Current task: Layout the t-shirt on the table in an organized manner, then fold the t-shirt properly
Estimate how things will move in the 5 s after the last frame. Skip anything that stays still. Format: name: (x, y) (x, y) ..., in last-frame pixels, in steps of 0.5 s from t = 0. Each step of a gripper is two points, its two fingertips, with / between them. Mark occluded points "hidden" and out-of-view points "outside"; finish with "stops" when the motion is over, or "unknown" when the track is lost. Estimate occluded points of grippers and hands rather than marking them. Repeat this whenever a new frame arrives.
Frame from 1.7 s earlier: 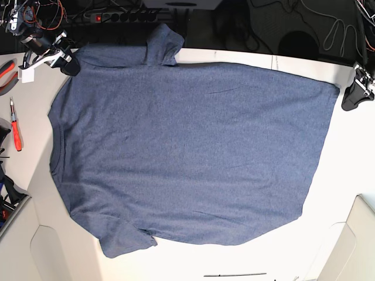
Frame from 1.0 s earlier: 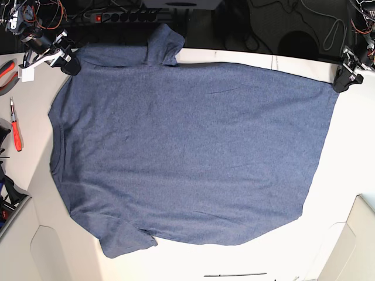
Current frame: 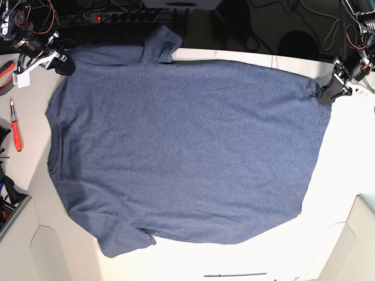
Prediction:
blue t-shirt: (182, 146) (177, 154) (173, 161) (172, 166) stops
robot's left gripper: (320, 98)/(320, 98) (331, 95)/(331, 96) (328, 126)/(328, 126) (318, 145)/(318, 146) (323, 146)/(318, 149) (331, 148)/(326, 152) (334, 148)/(330, 152) (333, 150)/(329, 154) (319, 147)/(315, 151) stops
robot's right gripper: (68, 73)/(67, 73) (47, 82)/(46, 81) (42, 119)/(42, 119) (60, 146)/(59, 146) (67, 141)/(56, 140) (46, 167)/(34, 164) (53, 132)/(45, 129) (75, 89)/(68, 85) (112, 82)/(103, 80) (107, 88)/(98, 85) (113, 91)/(105, 87)

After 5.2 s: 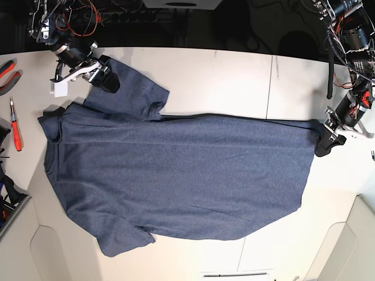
blue t-shirt: (172, 167) (172, 167) (172, 167) (172, 167) (172, 167) (174, 173) (176, 175) stops
robot's left gripper: (319, 147)/(315, 151) (319, 147)/(315, 151) (319, 147)/(315, 151) (319, 147)/(315, 152) (319, 147)/(315, 152) (319, 147)/(315, 151) (319, 147)/(315, 151) (319, 147)/(315, 151) (319, 147)/(315, 152) (324, 156)/(319, 160) (276, 149)/(275, 149)
robot's right gripper: (114, 92)/(106, 88) (90, 99)/(81, 95) (87, 86)/(79, 80) (112, 83)/(106, 80) (115, 81)/(115, 81) (116, 144)/(115, 144) (125, 179)/(122, 179) (128, 187)/(113, 186) (132, 213)/(117, 212) (121, 209)/(108, 208) (90, 164)/(90, 164)

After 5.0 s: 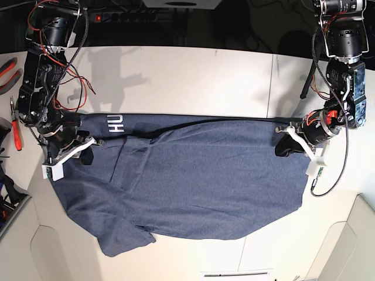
blue t-shirt: (176, 176) (176, 176) (176, 176) (176, 176) (176, 176) (176, 176) (176, 176) (176, 176) (176, 176) (177, 173) (184, 156)
robot's left gripper: (276, 149)/(275, 149) (289, 143)/(288, 142) (289, 142)/(288, 142) (288, 142)/(288, 142) (288, 142)/(288, 142) (288, 143)/(288, 143) (288, 143)/(288, 143) (296, 148)/(295, 148) (297, 140)/(297, 140) (295, 132)/(295, 132) (304, 103)/(304, 103)
robot's right gripper: (90, 164)/(90, 164) (54, 154)/(54, 154) (74, 157)/(74, 157) (40, 133)/(40, 133) (62, 155)/(62, 155) (36, 131)/(36, 131) (19, 134)/(19, 134) (56, 147)/(56, 147) (55, 129)/(54, 129) (63, 121)/(63, 121) (70, 103)/(70, 103)

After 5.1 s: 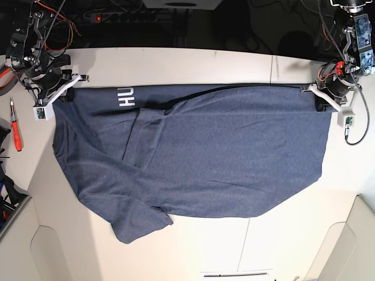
blue t-shirt: (186, 152) (193, 143) (193, 143) (193, 143) (193, 142) (192, 139) stops
robot's left gripper: (312, 98)/(311, 98) (324, 89)/(323, 89) (324, 89)/(323, 89) (324, 97)/(323, 97) (323, 98)/(322, 98) (323, 98)/(322, 98) (324, 112)/(324, 112) (330, 139)/(321, 140) (332, 148)/(322, 148) (320, 152)/(309, 152) (318, 165)/(310, 168)
robot's right gripper: (69, 99)/(69, 99) (65, 75)/(65, 75) (66, 73)/(66, 73) (60, 120)/(60, 120) (66, 97)/(66, 97) (68, 82)/(68, 82) (64, 99)/(64, 99) (61, 151)/(52, 152) (65, 193)/(51, 189) (93, 174)/(80, 172) (87, 173)/(87, 173)

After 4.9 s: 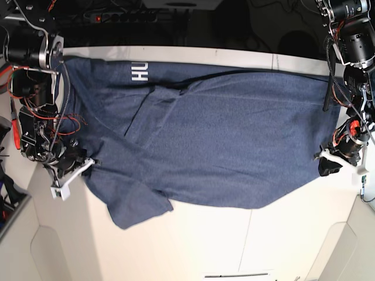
blue t-shirt: (192, 137) (192, 137) (192, 137) (192, 137) (192, 137) (192, 137) (192, 137) (191, 137) (194, 127) (197, 116) (196, 107)
robot's left gripper: (326, 168)/(317, 170) (323, 185)/(315, 190) (324, 176)/(315, 179) (295, 187)/(295, 187) (315, 188)/(306, 190) (329, 169)/(318, 172) (310, 173)/(299, 176) (306, 185)/(304, 185) (311, 173)/(309, 173) (332, 162)/(331, 162) (323, 137)/(323, 138)
robot's right gripper: (87, 173)/(86, 173) (87, 173)/(87, 173) (88, 174)/(87, 173) (88, 173)/(88, 173) (89, 168)/(88, 168) (89, 169)/(89, 168) (90, 169)/(89, 169) (88, 166)/(87, 166) (83, 169)/(82, 169) (75, 152)/(74, 152) (63, 133)/(63, 133)

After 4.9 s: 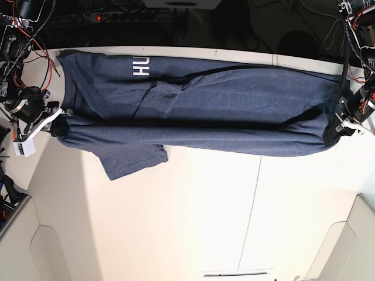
blue t-shirt: (196, 107) (195, 104) (197, 96) (197, 94) stops
robot's left gripper: (326, 139)/(325, 140) (326, 131)/(325, 131) (341, 127)/(340, 128) (335, 103)/(334, 103) (336, 103)/(333, 104) (339, 108)/(334, 110) (340, 102)/(333, 105) (351, 102)/(343, 104) (358, 104)/(348, 104) (365, 130)/(355, 131) (361, 128)/(351, 129)
robot's right gripper: (63, 135)/(62, 135) (69, 118)/(68, 118) (66, 111)/(65, 111) (64, 105)/(64, 105) (69, 107)/(59, 107) (58, 116)/(48, 116) (53, 128)/(42, 128) (51, 136)/(41, 136) (46, 161)/(36, 161) (76, 163)/(62, 161) (127, 145)/(117, 145)

